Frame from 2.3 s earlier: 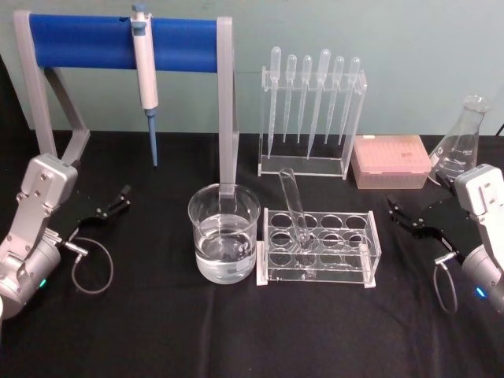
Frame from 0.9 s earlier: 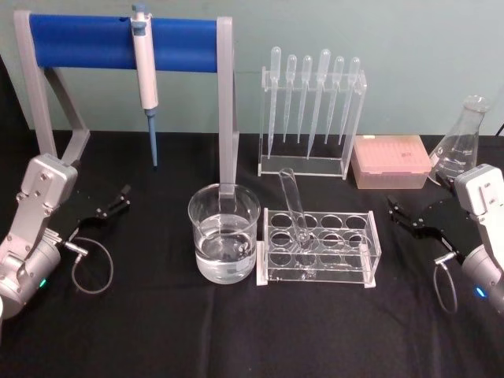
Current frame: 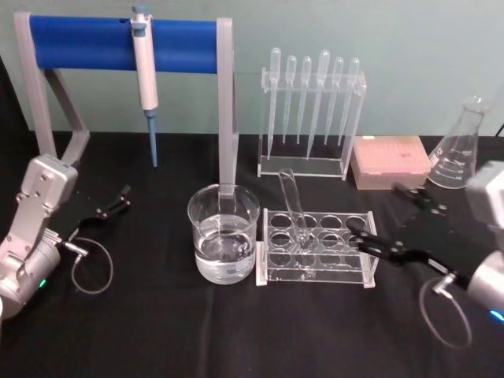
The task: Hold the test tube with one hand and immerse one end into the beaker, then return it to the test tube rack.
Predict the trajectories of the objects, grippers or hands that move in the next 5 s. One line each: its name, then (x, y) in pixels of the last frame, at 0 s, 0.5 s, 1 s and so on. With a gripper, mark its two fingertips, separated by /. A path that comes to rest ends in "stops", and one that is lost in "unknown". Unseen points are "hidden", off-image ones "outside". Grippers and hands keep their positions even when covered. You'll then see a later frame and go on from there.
clear glass test tube: (298, 218) (298, 218) (298, 218) (299, 214) (307, 191) (320, 167) stops
robot's right gripper: (353, 229)/(393, 192) (286, 231)/(320, 191) (268, 222)/(295, 190) (280, 209)/(293, 195) (294, 172)/(303, 163) (307, 149)/(318, 142) stops

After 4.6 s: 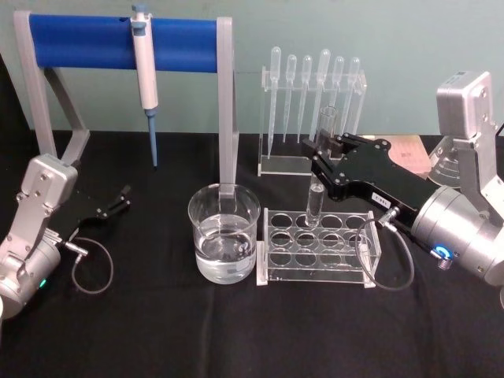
clear glass test tube: (320, 167) (320, 167) (320, 167) (320, 167) (320, 167) (305, 157) (284, 154) (237, 179) (227, 204) stops
robot's right gripper: (307, 149)/(318, 142) (307, 149)/(318, 142) (307, 149)/(318, 142) (307, 149)/(318, 142) (307, 149)/(318, 142) (307, 149)/(318, 142) (262, 121)/(272, 113) (212, 154)/(222, 146) (212, 195)/(220, 187) stops

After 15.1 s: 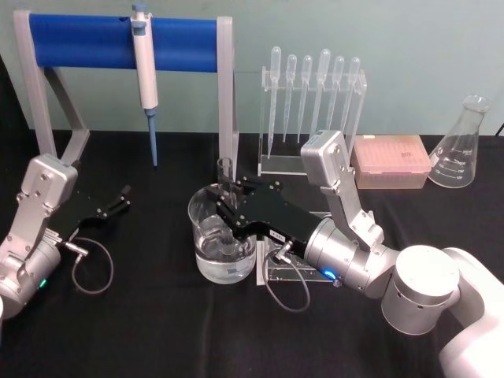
clear glass test tube: (227, 208) (227, 206) (245, 195) (275, 178) (305, 162) (311, 171) (311, 187) (306, 202) (301, 217) (298, 219) (297, 220)
robot's right gripper: (212, 195)/(221, 186) (212, 195)/(221, 186) (210, 156)/(219, 147) (250, 102)/(261, 93) (295, 137)/(306, 129) (302, 160)/(312, 153) (298, 171)/(308, 164) (292, 187)/(301, 180) (285, 204)/(294, 196) (287, 223)/(310, 200) (355, 207)/(399, 180)

